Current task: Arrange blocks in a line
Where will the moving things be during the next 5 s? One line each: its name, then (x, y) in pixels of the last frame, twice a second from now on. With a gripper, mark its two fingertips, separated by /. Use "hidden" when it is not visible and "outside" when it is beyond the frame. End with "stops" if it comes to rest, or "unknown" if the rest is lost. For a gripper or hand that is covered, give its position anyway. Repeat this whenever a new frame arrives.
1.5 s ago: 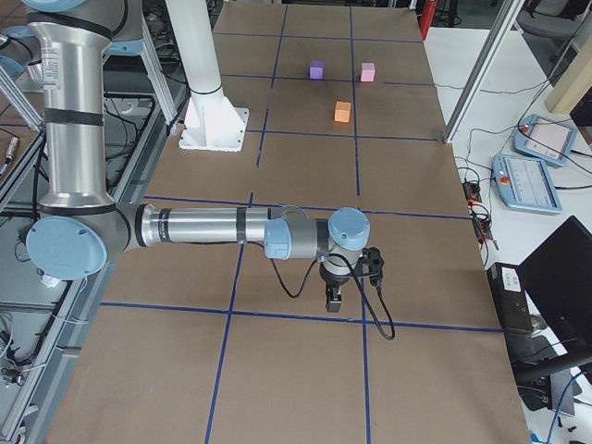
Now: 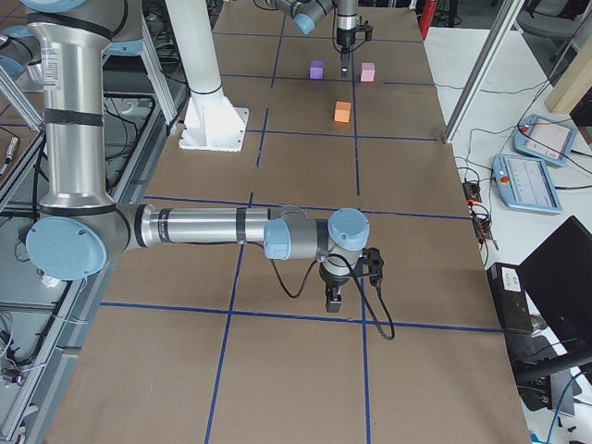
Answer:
orange block: (342, 112) (342, 112) (342, 112) (342, 112) (342, 112) (342, 112) (346, 105) (349, 96) (348, 84) (347, 72) (346, 67)
robot's left gripper: (340, 71)/(339, 79) (339, 89)/(338, 100) (333, 99)/(332, 111) (335, 102)/(334, 114) (338, 104)/(336, 116) (338, 106)/(337, 117) (340, 108)/(339, 116) (345, 93)/(344, 99) (341, 75)/(341, 80) (343, 67)/(342, 72) (339, 65)/(339, 70)

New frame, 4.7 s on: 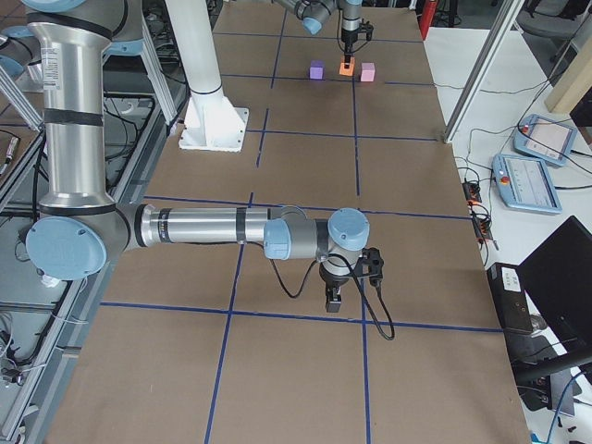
robot's left gripper: (342, 65)/(341, 71) (338, 65)/(337, 71) (338, 67)/(337, 72) (337, 67)/(337, 73) (338, 63)/(337, 73) (350, 48)/(348, 57) (353, 26)/(352, 34) (342, 8)/(343, 15) (335, 0)/(339, 8) outside/(334, 7) outside/(331, 5)

